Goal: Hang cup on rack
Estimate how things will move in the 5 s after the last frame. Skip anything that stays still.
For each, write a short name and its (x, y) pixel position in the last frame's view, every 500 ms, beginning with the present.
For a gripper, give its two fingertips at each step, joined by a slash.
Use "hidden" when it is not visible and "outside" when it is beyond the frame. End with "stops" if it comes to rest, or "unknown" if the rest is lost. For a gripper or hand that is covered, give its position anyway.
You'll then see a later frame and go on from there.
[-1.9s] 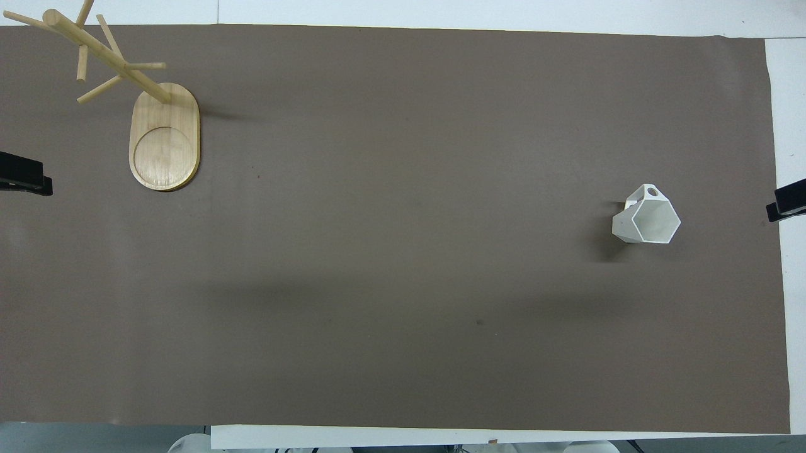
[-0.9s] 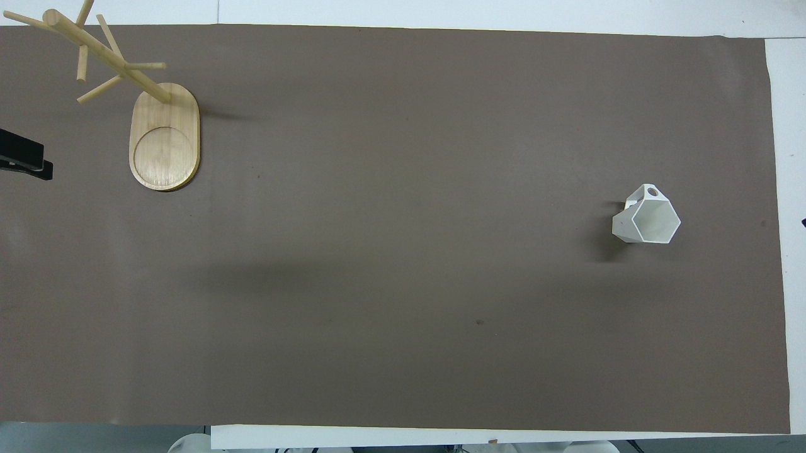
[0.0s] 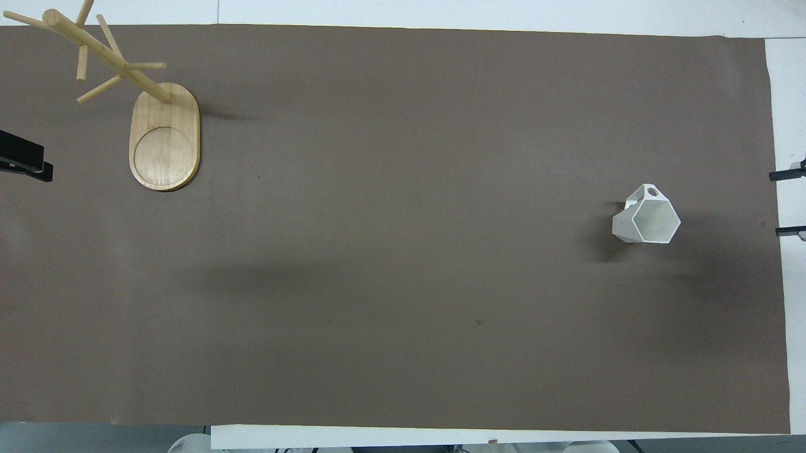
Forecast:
white hexagonal cup: (647, 215) (647, 215) (647, 215) (647, 215) (647, 215) (647, 215) (641, 213) (604, 187) (496, 138) (369, 149) (313, 175)
robot's left gripper: (43, 173)/outside (42, 173)/outside (42, 173)/outside (42, 173)/outside (42, 173)/outside (42, 173)/outside (42, 173)/outside (42, 173)/outside (40, 173)/outside (54, 181)/outside (150, 181)/(81, 178)
robot's right gripper: (769, 179)/(776, 230) (708, 184)/(717, 231) (677, 197)/(686, 243) (654, 203)/(662, 247) (638, 202)/(646, 246) (632, 204)/(638, 248) (622, 205)/(628, 246) (586, 179)/(589, 216) (477, 127)/(474, 166) (356, 137)/(346, 176) (308, 170)/(297, 211)

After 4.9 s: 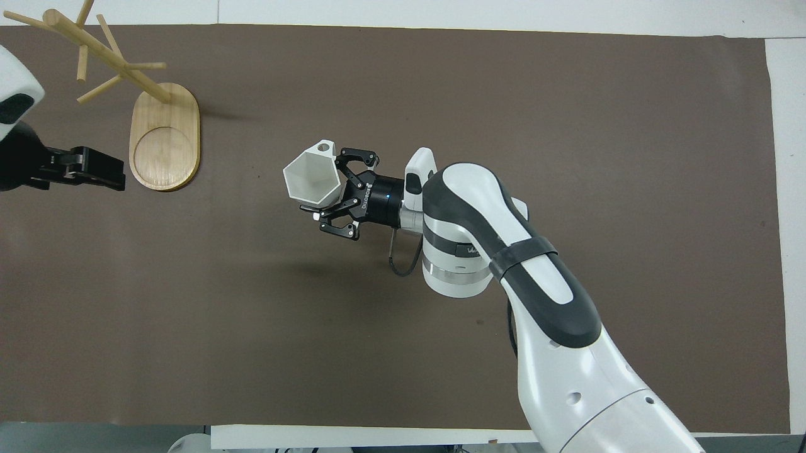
white hexagonal cup: (314, 175) (310, 175) (309, 179) (309, 177) (309, 175) (304, 165) (280, 136) (221, 122) (200, 102) (191, 94) (179, 90)
robot's left gripper: (116, 182)/(45, 182) (231, 184)/(167, 178) (279, 189)/(219, 183) (299, 191)/(263, 190) (289, 182)/(284, 182) (288, 174)/(284, 174) (262, 146)/(259, 147) (203, 134)/(201, 136) (185, 116)/(183, 118) (178, 106)/(176, 108) (171, 102)/(169, 104)
robot's right gripper: (311, 167)/(300, 207) (309, 166)/(298, 206) (305, 169)/(295, 210) (305, 167)/(295, 208) (308, 162)/(297, 203) (323, 151)/(309, 201) (412, 131)/(405, 181) (543, 156)/(549, 206) (642, 182)/(655, 231) (713, 186)/(712, 235) (698, 190)/(671, 227)

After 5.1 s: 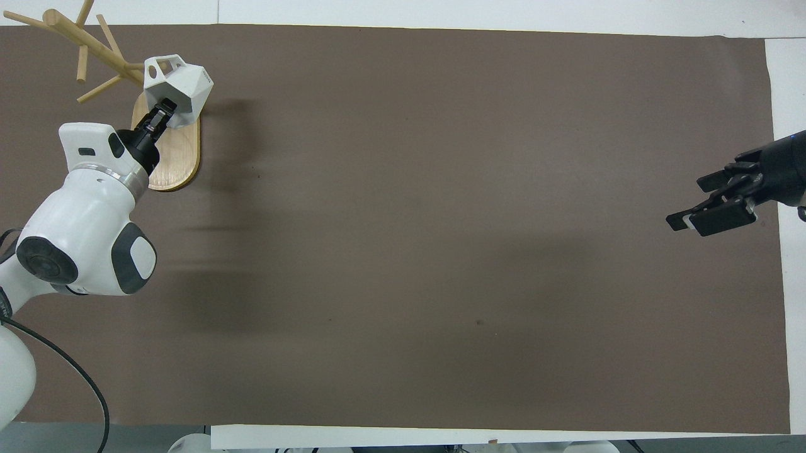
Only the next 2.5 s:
white hexagonal cup: (178, 89) (168, 90) (165, 85) (159, 87) stops
robot's left gripper: (167, 103)/(166, 105) (156, 103)/(154, 105) (158, 94)/(148, 110) (135, 136)/(109, 171) (82, 174)/(27, 206) (47, 187)/outside
robot's right gripper: (699, 186)/(670, 221) (799, 197)/(745, 223) outside/(752, 231) outside/(746, 226) outside/(768, 221) outside/(772, 217)

